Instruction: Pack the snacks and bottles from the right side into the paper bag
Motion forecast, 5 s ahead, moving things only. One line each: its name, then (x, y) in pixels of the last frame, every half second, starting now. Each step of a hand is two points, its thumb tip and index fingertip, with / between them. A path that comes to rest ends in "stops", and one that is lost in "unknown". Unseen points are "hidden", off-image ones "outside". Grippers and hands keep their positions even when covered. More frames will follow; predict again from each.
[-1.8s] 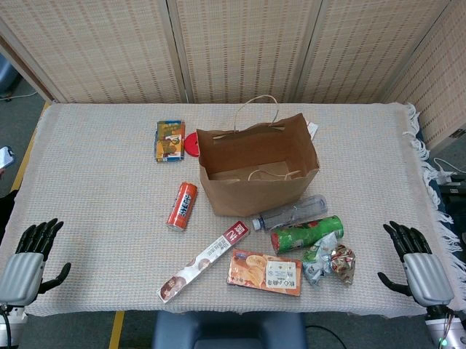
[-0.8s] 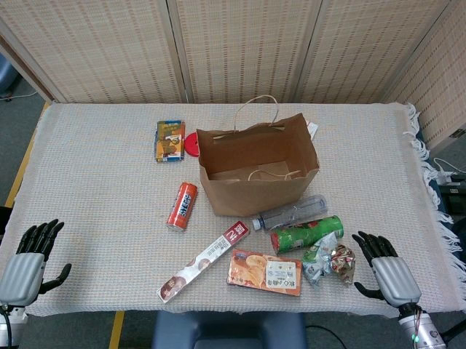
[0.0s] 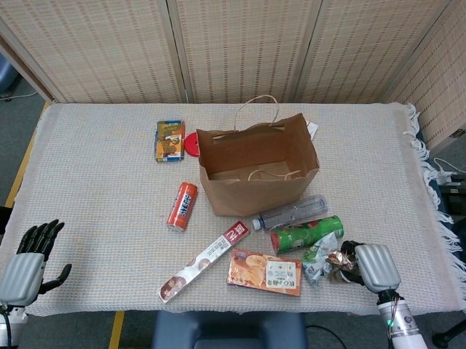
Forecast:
gold foil snack packet: (341, 263) (352, 227) (334, 166) (305, 142) (287, 145) (265, 167) (254, 179) stops
right robot hand: (341, 272)/(342, 247) (348, 233)/(355, 211) (330, 176)/(338, 150) (302, 153)/(307, 128) (282, 152)/(287, 122) (292, 156)/(300, 110) (310, 206)/(306, 154) (327, 270)/(306, 226) (332, 290)/(304, 251) (324, 283)/(304, 256) (318, 266)/(308, 245)

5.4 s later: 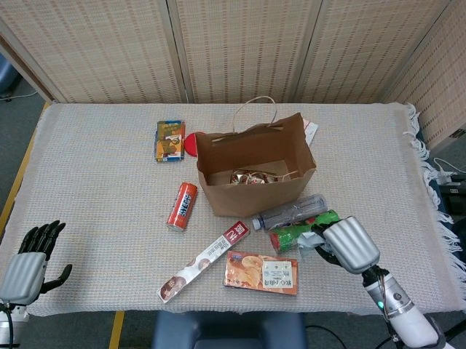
pale blue snack packet: (320, 240) (301, 165) (279, 140) (254, 152) (238, 174) (229, 177) stops
green chip can with red lid: (305, 231) (305, 231) (305, 231) (305, 231) (305, 231) (305, 231) (305, 231) (302, 229) (298, 228) (294, 230) (293, 234)
right robot hand: (316, 247)/(312, 228) (300, 172)/(302, 150) (278, 146)/(281, 123) (265, 146)/(267, 110) (286, 159)/(290, 102) (319, 202)/(318, 147) (337, 252)/(321, 206) (330, 258)/(311, 219) (320, 252)/(302, 214) (314, 249)/(295, 212) (309, 246)/(292, 213)

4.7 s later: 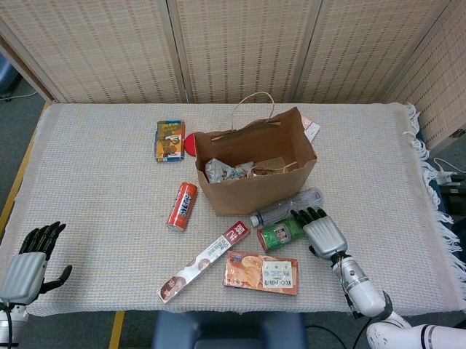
green chip can with red lid: (292, 231) (294, 236) (298, 236) (299, 233) (296, 215) (281, 164) (259, 148) (245, 153) hidden hidden hidden
right robot hand: (310, 247)/(291, 212) (309, 246)/(292, 215) (310, 246)/(295, 217) (310, 243)/(298, 219) (303, 228)/(295, 200) (289, 182)/(284, 142) (272, 166)/(268, 129) (262, 173)/(255, 125) (285, 171)/(286, 116) (329, 211)/(321, 162) (337, 234)/(322, 191)

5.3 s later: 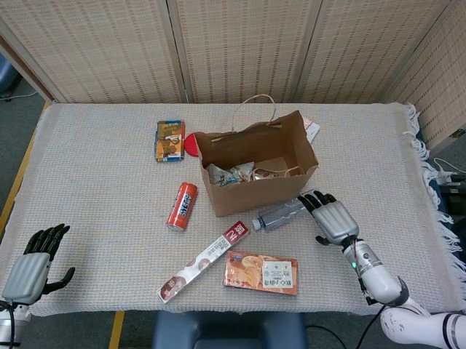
clear water bottle: (289, 210) (288, 210) (289, 220) (288, 228) (276, 204) (272, 151) (254, 139) (241, 158) (240, 171) (238, 175) (238, 175)
right robot hand: (317, 238)/(298, 197) (300, 238)/(280, 199) (294, 240)/(277, 208) (288, 240)/(276, 213) (278, 219)/(268, 186) (272, 167)/(269, 129) (257, 155)/(252, 119) (250, 163)/(243, 115) (286, 181)/(289, 121) (311, 242)/(303, 186) (301, 289)/(282, 240)

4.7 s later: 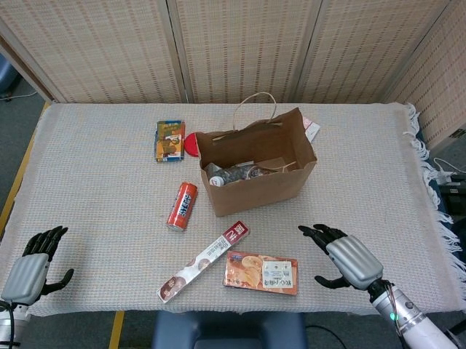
orange cookie box: (261, 273) (261, 273) (261, 273) (256, 259) (254, 192) (268, 137) (261, 129) (257, 140) (262, 142) (262, 153) (259, 155)
right robot hand: (316, 277)/(299, 227) (292, 298)/(271, 249) (274, 295)/(256, 251) (263, 282)/(250, 237) (259, 221)/(257, 168) (275, 169)/(270, 112) (273, 156)/(253, 108) (265, 161)/(244, 124) (267, 162)/(247, 120) (270, 165)/(248, 120) (278, 169)/(268, 114)

